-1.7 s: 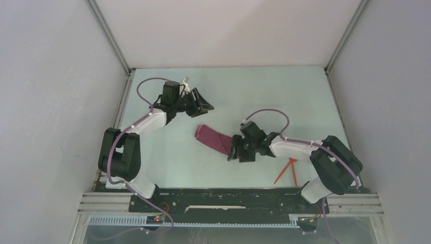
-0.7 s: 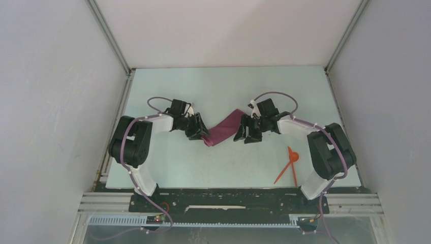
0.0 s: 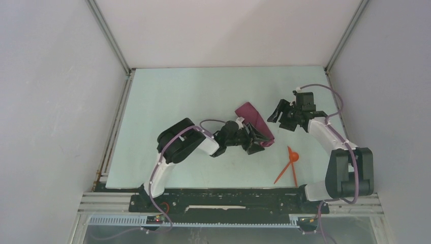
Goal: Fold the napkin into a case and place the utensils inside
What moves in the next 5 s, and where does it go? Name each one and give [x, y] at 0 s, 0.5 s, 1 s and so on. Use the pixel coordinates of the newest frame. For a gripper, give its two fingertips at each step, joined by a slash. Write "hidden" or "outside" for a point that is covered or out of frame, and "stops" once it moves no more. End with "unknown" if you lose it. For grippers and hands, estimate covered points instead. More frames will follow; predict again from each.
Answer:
maroon cloth napkin: [255, 124] [256, 125] [257, 127] [259, 128] [259, 128] [259, 128] [262, 124] [272, 111] [281, 100] [283, 98] [285, 96]
robot's left gripper: [264, 147]/[269, 139] [225, 142]/[228, 132] [216, 132]/[224, 128] [217, 132]/[226, 129] [215, 131]/[224, 129] [211, 127]/[220, 126] [211, 128]/[219, 127] [212, 129]/[219, 128] [214, 133]/[221, 132] [214, 132]/[222, 131] [210, 132]/[217, 134]
robot's right gripper: [268, 120]/[279, 125] [241, 133]/[250, 137] [254, 134]/[259, 142] [254, 142]/[263, 148] [252, 143]/[265, 146] [266, 143]/[273, 140] [265, 143]/[274, 139] [276, 126]/[284, 123] [292, 113]/[300, 110] [289, 105]/[307, 101] [280, 164]/[292, 167]

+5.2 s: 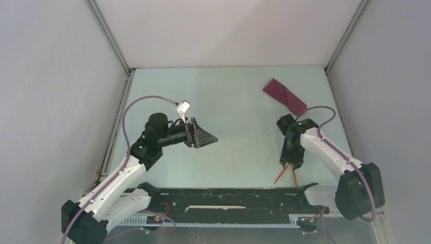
orange plastic knife: [293, 166] [293, 166] [292, 164] [289, 161] [285, 156] [282, 132] [280, 109] [277, 93] [274, 92] [275, 93] [277, 94]
orange plastic spoon: [287, 167] [287, 167] [285, 165] [283, 161] [281, 158] stops
robot's left gripper: [210, 137]/[217, 138] [212, 141]/[219, 145] [212, 141]/[220, 145] [211, 140]/[219, 142] [205, 131]/[213, 130] [206, 134]/[211, 126] [205, 136]/[211, 129] stops
robot's right gripper: [286, 167]/[293, 169] [293, 171]/[297, 172] [289, 170]/[295, 171] [292, 169]/[292, 169] [285, 159]/[285, 159] [261, 138]/[261, 138] [268, 91]/[268, 91] [275, 92]/[275, 92] [274, 91]/[274, 91] [279, 94]/[279, 94] [280, 100]/[281, 98]

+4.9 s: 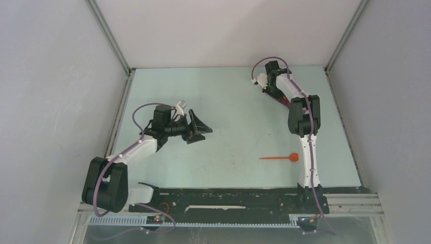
orange plastic knife: [277, 94] [276, 93] [276, 93] [276, 93] [277, 93] [279, 94] [284, 97] [288, 98] stops
robot's right gripper: [281, 99]/[281, 98] [276, 91]/[279, 88] [273, 91]/[276, 88] [273, 91]/[275, 89] [273, 92]/[274, 91] [276, 92]/[276, 92] [280, 95]/[280, 95] [285, 94]/[285, 94] [287, 95]/[287, 95] [289, 96]/[289, 96] [287, 99]/[292, 94]

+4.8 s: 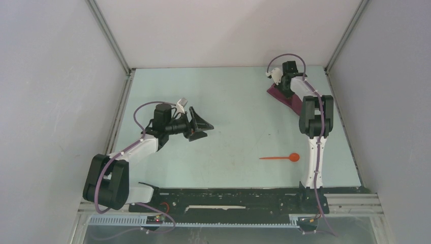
orange plastic spoon: [281, 158] [281, 158] [281, 158] [281, 158] [281, 158] [282, 157] [277, 136] [269, 103] [270, 92] [274, 92] [276, 96]
robot's right gripper: [289, 96]/[290, 96] [279, 100]/[296, 93] [280, 140]/[292, 155] [284, 151]/[287, 161] [286, 151]/[288, 158] [286, 159]/[287, 160] [288, 124]/[288, 124] [259, 91]/[259, 91] [267, 88]/[267, 88] [267, 90]/[267, 90] [271, 91]/[271, 91]

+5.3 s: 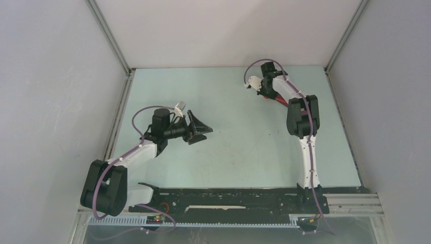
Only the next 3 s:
orange plastic spoon: [278, 100] [283, 102] [288, 103] stops
robot's left gripper: [206, 137]/[212, 130] [206, 136]/[212, 129] [206, 136]/[212, 129] [206, 136]/[212, 129] [206, 135]/[212, 129] [196, 119]/[205, 116] [146, 89]/[162, 88]
robot's right gripper: [274, 97]/[274, 97] [280, 99]/[280, 99] [285, 100]/[285, 100] [287, 96]/[287, 96] [284, 97]/[286, 95] [268, 99]/[286, 89] [314, 114]/[338, 113]

